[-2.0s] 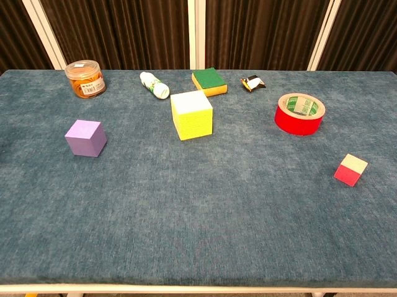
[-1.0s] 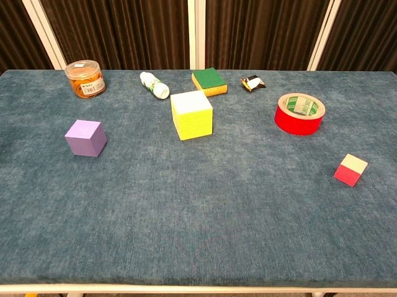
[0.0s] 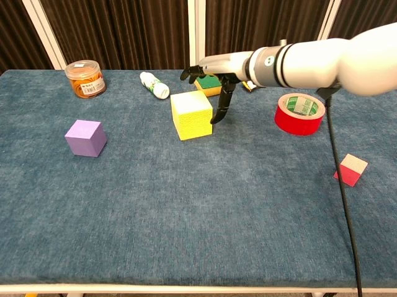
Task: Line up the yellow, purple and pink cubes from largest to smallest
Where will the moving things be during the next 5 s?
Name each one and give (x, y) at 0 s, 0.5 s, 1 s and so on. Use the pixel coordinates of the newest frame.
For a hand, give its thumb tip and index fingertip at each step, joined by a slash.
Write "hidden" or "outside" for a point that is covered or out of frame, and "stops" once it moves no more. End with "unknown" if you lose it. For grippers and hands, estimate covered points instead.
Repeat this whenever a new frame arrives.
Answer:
large yellow cube: (192, 115) (193, 113) (201, 120) (208, 133) (210, 138) stops
purple cube: (86, 138) (86, 138) (86, 138) (86, 138) (86, 138) (86, 138) (86, 138) (87, 138) (135, 144) (188, 180) (192, 196)
left robot hand: outside outside outside outside outside (39, 139)/(67, 88) (72, 150)/(98, 110) (82, 150)/(94, 122) (128, 160)/(143, 126) (174, 191)/(199, 153) (161, 188)/(202, 132)
right robot hand: (212, 123)/(182, 79) (203, 118)/(185, 91) (212, 127)/(194, 95) (218, 140)/(198, 97) (240, 123)/(222, 72) (304, 74)/(289, 15) (335, 69)/(322, 11) (343, 74)/(331, 16) (358, 69)/(349, 11) (366, 70)/(354, 11) (352, 86)/(328, 24)

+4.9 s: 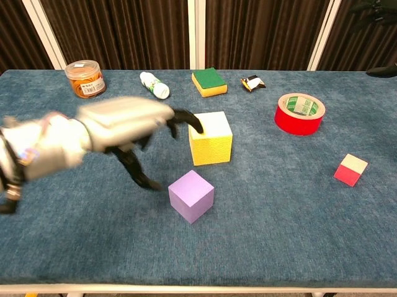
purple cube: (192, 196) (192, 196) (192, 196) (191, 193) (190, 174) (253, 115) (259, 123) (249, 136) (248, 140) (248, 141) (244, 141)
right robot hand: (367, 72)/(350, 11) (294, 139)/(240, 76) (247, 187)/(178, 137) (226, 202)/(162, 166) (209, 179)/(168, 154) (266, 119)/(239, 93) (266, 124)/(247, 104) (254, 135)/(231, 104) (259, 139)/(232, 94) (281, 135)/(253, 84) (263, 136)/(235, 88)

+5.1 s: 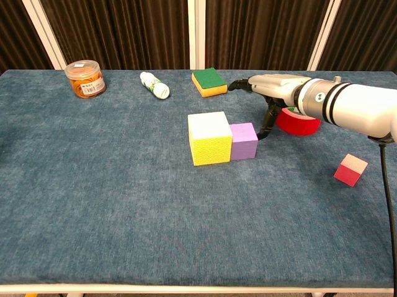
large yellow cube: (210, 138) (197, 139) stops
purple cube: (243, 141) (229, 144) stops
small pink cube: (350, 170) (350, 170) (350, 170) (350, 170) (350, 170) (350, 170) (338, 158) (295, 139) (265, 142) (257, 142) (255, 145)
right robot hand: (257, 137)/(229, 89) (244, 140)/(215, 90) (287, 121)/(257, 62) (355, 152)/(322, 116) (374, 168)/(340, 143) (367, 175)/(338, 153) (350, 162)/(331, 144) (304, 143)/(291, 125) (272, 146)/(263, 129) (262, 145)/(253, 129) (264, 146)/(245, 115)

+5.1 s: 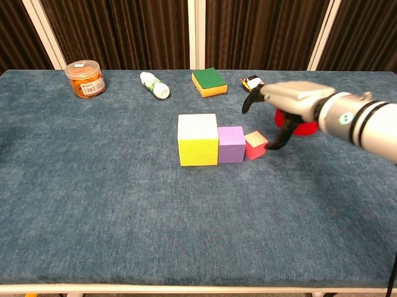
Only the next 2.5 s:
small pink cube: (255, 145) (255, 145) (252, 147) (249, 147) stops
right robot hand: (265, 147)/(244, 112) (279, 138)/(254, 90) (263, 144)/(237, 95) (260, 146)/(234, 95) (259, 147)/(233, 95) outside

